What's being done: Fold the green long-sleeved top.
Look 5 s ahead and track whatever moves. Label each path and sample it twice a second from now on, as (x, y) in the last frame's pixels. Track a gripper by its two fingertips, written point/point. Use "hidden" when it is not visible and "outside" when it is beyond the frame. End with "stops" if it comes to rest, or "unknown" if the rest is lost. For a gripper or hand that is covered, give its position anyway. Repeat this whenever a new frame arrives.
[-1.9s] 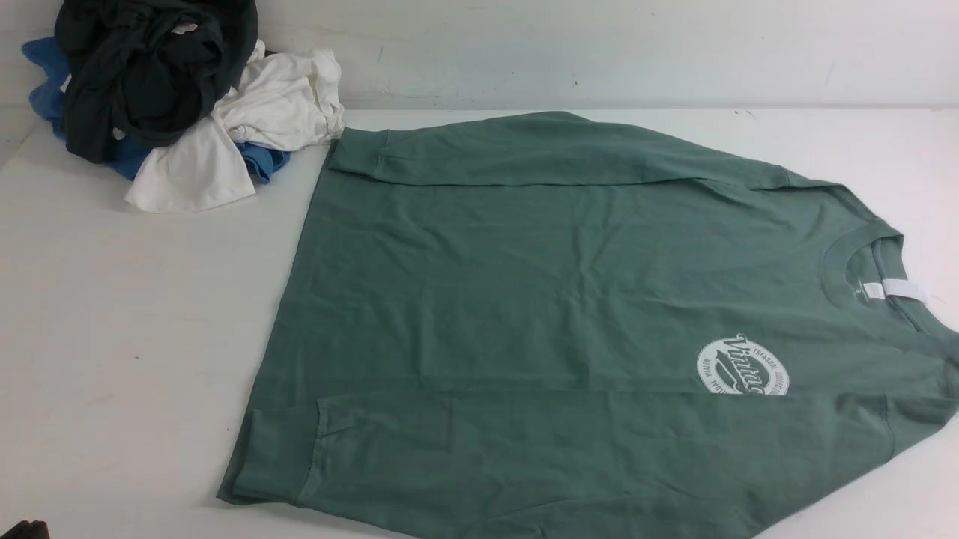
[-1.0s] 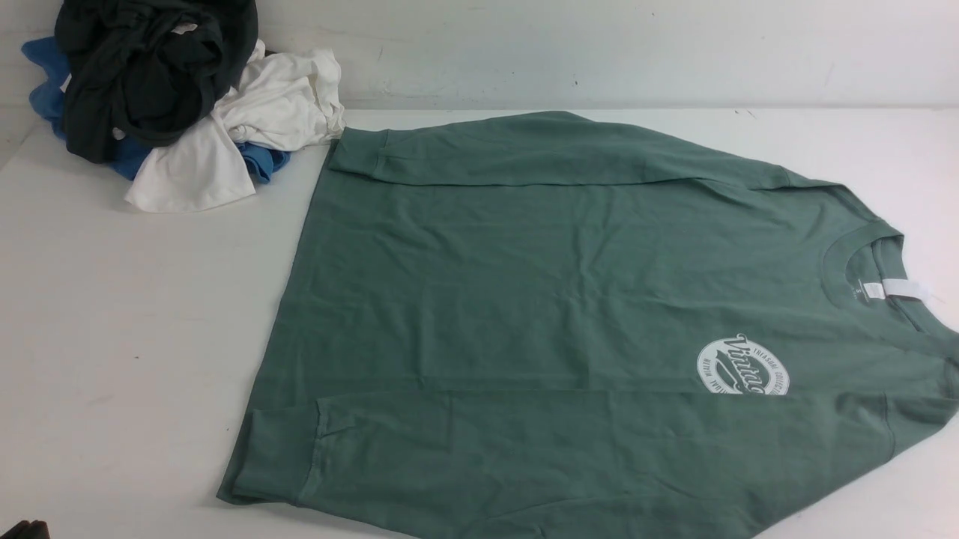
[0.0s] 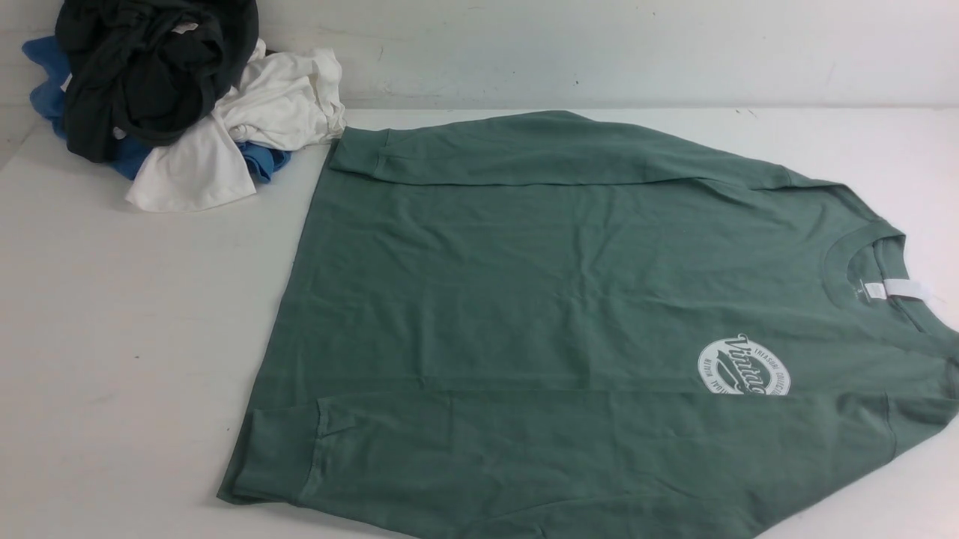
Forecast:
green long-sleeved top: (577, 332) (577, 332) (577, 332) (577, 332) (577, 332) (573, 322) (569, 313) (569, 314) (570, 315) (573, 322) (580, 341)
robot's left gripper: outside outside (185, 383)/(185, 383) (245, 437)/(277, 445) (252, 438)/(291, 445) (302, 327)/(304, 327) (314, 189)/(315, 189) (315, 165)/(344, 172) (336, 177)/(353, 181) (332, 148)/(372, 147) (342, 172)/(363, 170)
robot's right gripper: outside outside (936, 435)/(936, 435) (778, 453)/(778, 453) (762, 436)/(762, 436) (762, 433)/(762, 433) (762, 430)/(762, 430) (756, 436)/(756, 436) (622, 389)/(622, 389) (630, 432)/(630, 432) (641, 430)/(641, 430)

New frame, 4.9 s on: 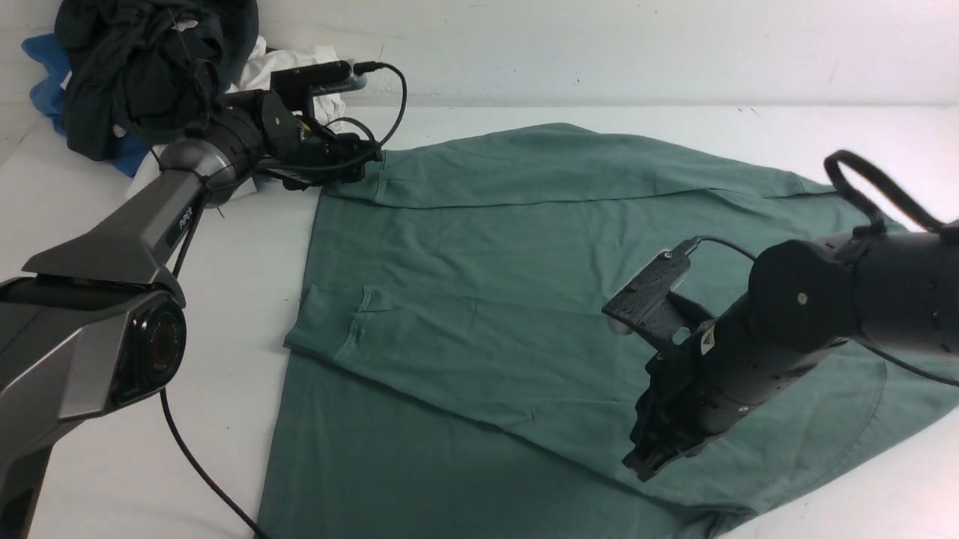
robot's left gripper: (336, 173)/(368, 169) (359, 127)/(362, 128) (342, 162)/(350, 163) (326, 159)/(350, 159) (357, 157)/(359, 157) (336, 162)/(351, 164) (341, 173)/(358, 173) (337, 169)/(351, 169) (341, 176)/(349, 176) (351, 105)/(352, 105) (376, 262)/(377, 262)
robot's right gripper: (644, 443)/(644, 442) (643, 418)/(643, 418) (647, 400)/(647, 400) (648, 399)/(648, 399) (651, 408)/(652, 407) (650, 403)/(650, 403) (650, 403)/(650, 402) (649, 400)/(649, 400) (649, 400)/(649, 399) (681, 392)/(681, 391) (801, 299)/(801, 299)

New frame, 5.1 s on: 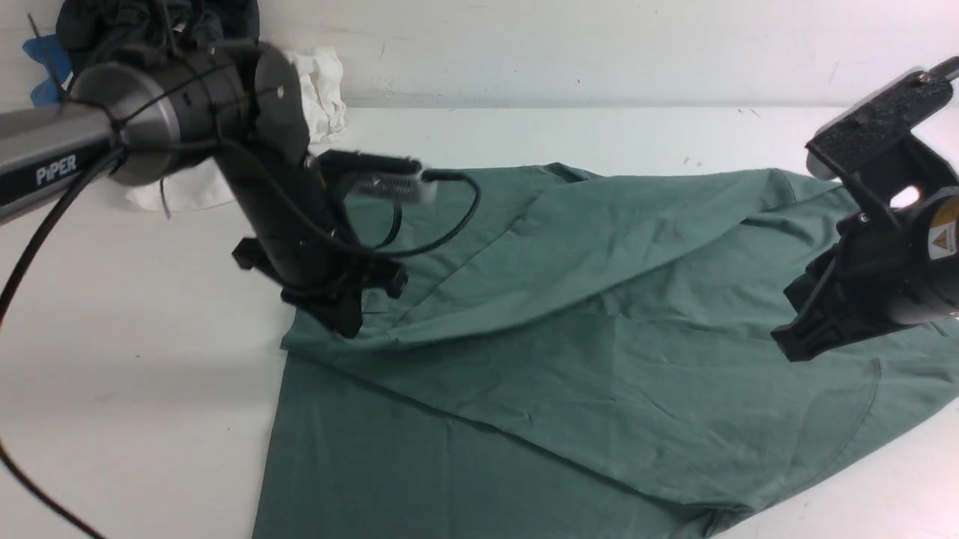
green long-sleeved top: (580, 355) (580, 358) (580, 358) (579, 352) (572, 332) (547, 347) (524, 367) (503, 376) (488, 374) (493, 346) (509, 316)
robot's left gripper: (351, 325)/(352, 325) (313, 349)/(321, 352) (300, 462)/(332, 498) outside (191, 377)/(192, 378) (152, 346)/(154, 347) (100, 307)/(103, 308) (63, 307)/(66, 308) (97, 343)/(100, 345) (116, 324)/(119, 325) (211, 209)/(214, 210)
robot's right gripper: (801, 297)/(801, 297) (791, 297)/(791, 297) (793, 310)/(794, 309) (758, 324)/(758, 324) (780, 449)/(783, 444) (778, 534)/(792, 478) (865, 374)/(865, 374) (737, 525)/(744, 498) outside/(728, 514) (857, 430)/(859, 427) (763, 257)/(766, 256)

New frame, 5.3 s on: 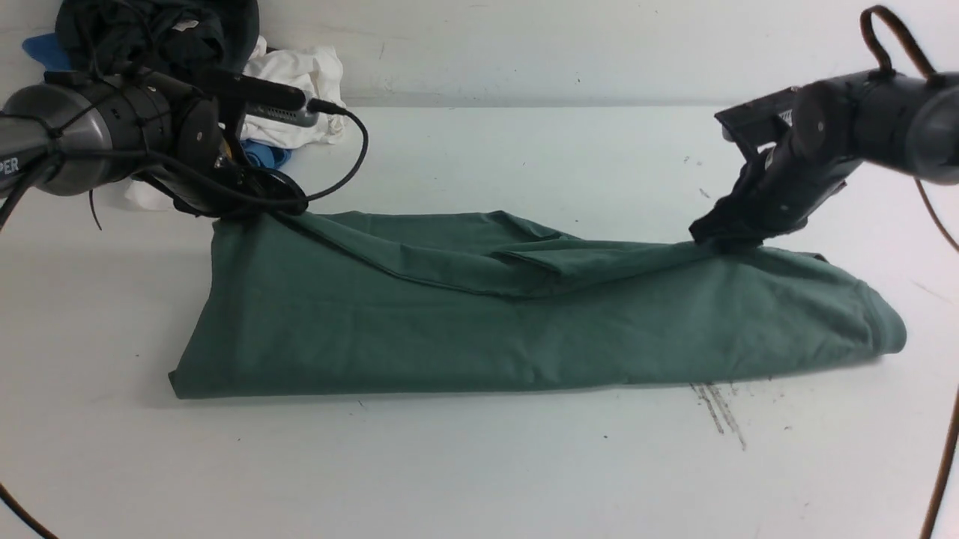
green long-sleeved top: (514, 310) (514, 310) (516, 307) (517, 305) (525, 294) (544, 266) (544, 266) (544, 266) (545, 266) (545, 266) (571, 263)
robot's left gripper: (231, 200)/(254, 205) (237, 271)/(261, 277) (331, 352)/(331, 352) (329, 349)/(329, 349) (371, 319)/(371, 319) (375, 269)/(375, 269) (275, 298)/(275, 298) (224, 224)/(224, 224) (72, 307)/(72, 307) (60, 383)/(60, 383) (125, 384)/(125, 384)
robot's right gripper: (722, 244)/(743, 235) (598, 238)/(599, 238) (553, 263)/(553, 263) (594, 178)/(594, 178) (498, 241)/(498, 241) (526, 230)/(526, 230) (750, 209)/(750, 209) (842, 280)/(842, 280) (862, 309)/(905, 316) (856, 307)/(861, 307) (820, 137)/(822, 137)

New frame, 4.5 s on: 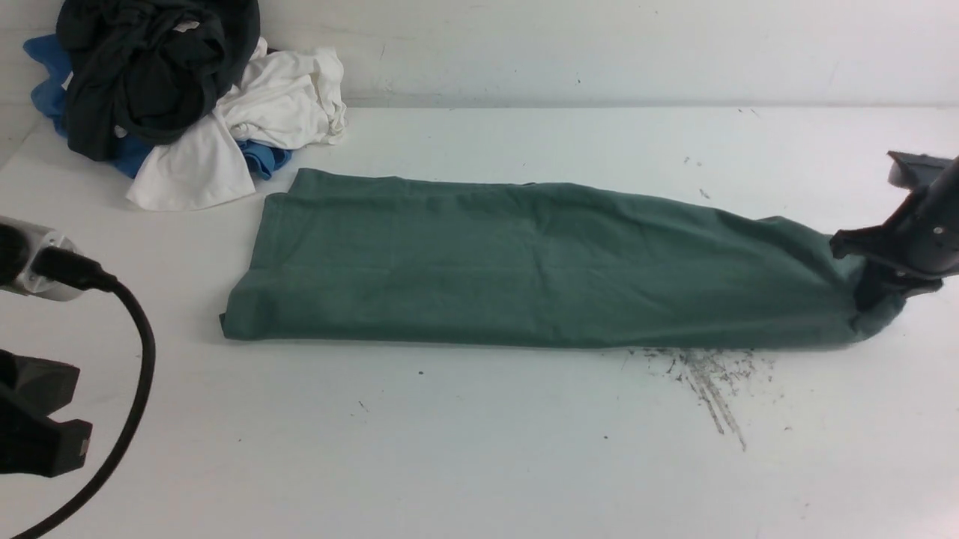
green long-sleeved top: (545, 266) (571, 263) (531, 266) (520, 272) stops
robot's left gripper: (60, 383)/(60, 383) (125, 384)/(125, 384) (132, 389)/(132, 389) (128, 388)/(128, 388) (135, 353)/(135, 353) (114, 332)/(114, 332) (127, 360)/(127, 360) (123, 352)/(123, 352) stops
robot's right gripper: (856, 307)/(861, 307) (820, 137)/(822, 137) (396, 229)/(405, 229) (362, 211)/(386, 207) (369, 278)/(369, 278) (501, 156)/(501, 155) (406, 272)/(406, 272) outside outside outside outside

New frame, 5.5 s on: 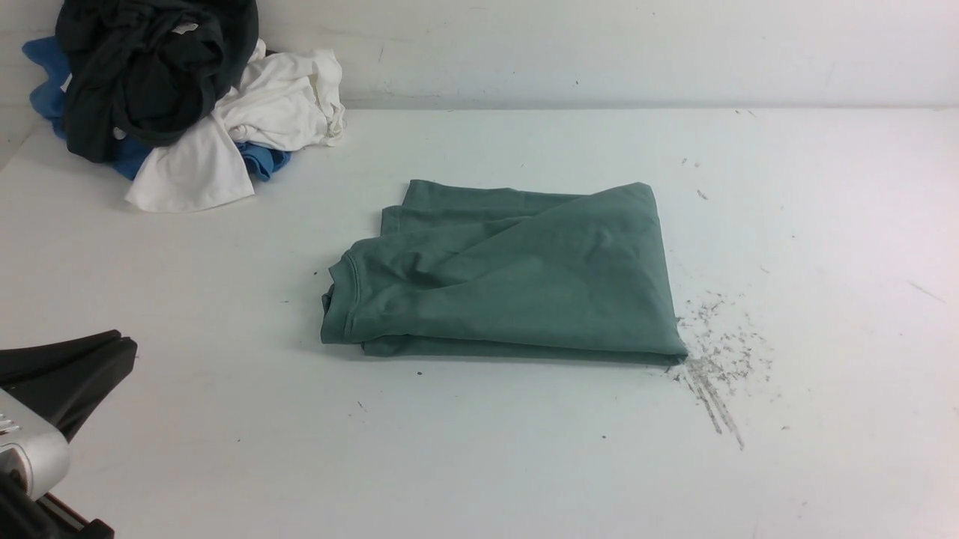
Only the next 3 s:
robot's left gripper: (123, 352)/(123, 352) (124, 352)/(124, 352) (96, 418)/(96, 419) (28, 496)/(29, 496) outside stops

